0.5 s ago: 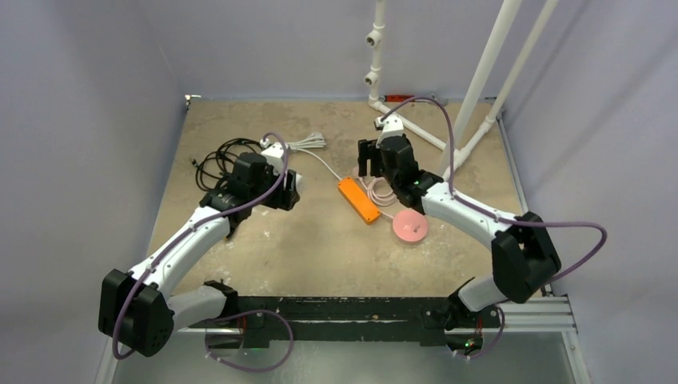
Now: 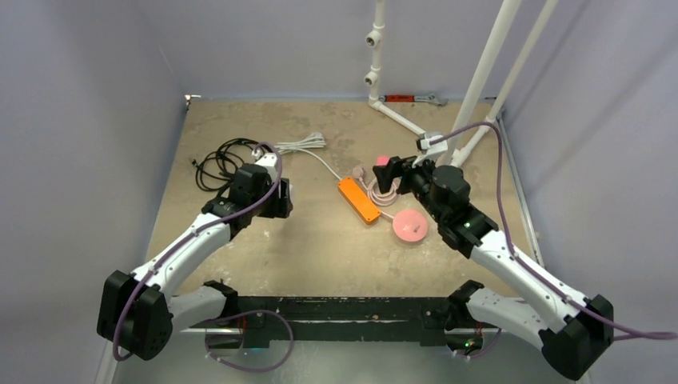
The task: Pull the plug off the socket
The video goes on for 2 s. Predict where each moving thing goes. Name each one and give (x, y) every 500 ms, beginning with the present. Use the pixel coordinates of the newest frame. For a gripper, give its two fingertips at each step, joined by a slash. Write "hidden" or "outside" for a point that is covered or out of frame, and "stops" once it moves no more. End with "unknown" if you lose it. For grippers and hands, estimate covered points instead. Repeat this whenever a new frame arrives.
white cube socket adapter: (281, 198) hidden (285, 222) stops
robot's left gripper: (273, 204)/(291, 206) (277, 220)/(294, 221) (272, 217)/(299, 220) (245, 187)/(278, 187) (224, 173)/(261, 174)
robot's right gripper: (375, 166)/(403, 158) (385, 187)/(415, 182) (393, 189)/(423, 186) (408, 185)/(440, 188) (441, 164)/(475, 170)

